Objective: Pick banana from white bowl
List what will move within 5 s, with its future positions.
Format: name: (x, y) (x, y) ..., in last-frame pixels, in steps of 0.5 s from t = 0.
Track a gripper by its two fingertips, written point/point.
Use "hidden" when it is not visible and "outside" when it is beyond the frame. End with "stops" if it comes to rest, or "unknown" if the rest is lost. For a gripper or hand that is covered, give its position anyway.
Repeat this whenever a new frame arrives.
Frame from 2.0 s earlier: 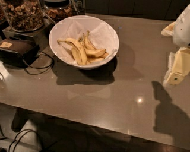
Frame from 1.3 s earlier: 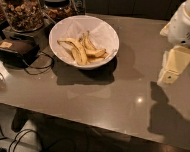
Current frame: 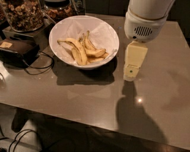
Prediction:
robot gripper: (129, 80)/(132, 32) (116, 77)/(120, 30) (108, 73)/(113, 28) (99, 66)/(105, 27) (92, 61)/(100, 27) (87, 58)/(96, 28) (85, 58)/(94, 31) (80, 58)/(90, 34) (78, 56)/(90, 36) (82, 52)/(95, 36) (82, 51)/(96, 36)

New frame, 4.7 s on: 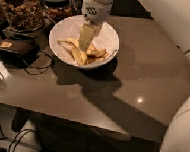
robot gripper: (83, 51)/(96, 36) (81, 51)/(96, 36) (80, 51)/(95, 37) (78, 50)/(93, 37) (76, 50)/(91, 37) (75, 51)/(89, 39) (74, 52)/(87, 41) (74, 52)/(86, 42) (74, 52)/(85, 42) (73, 53)/(84, 43) (75, 54)/(85, 45)

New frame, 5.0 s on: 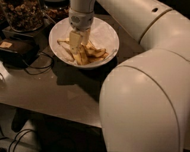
yellow banana with long stem: (77, 48) (77, 48) (77, 48) (78, 49) (79, 50) (78, 49) (77, 49) (77, 50) (77, 52) (78, 54) (78, 57)
robot gripper: (75, 54)/(85, 45) (75, 54)/(84, 46) (77, 54)/(84, 47) (79, 53)/(84, 47) (80, 53)/(85, 47) (79, 52)/(84, 47) (79, 52)/(83, 46) (78, 53)/(82, 46) (79, 55)/(83, 49) (80, 57)/(83, 51) (80, 60)/(84, 53)

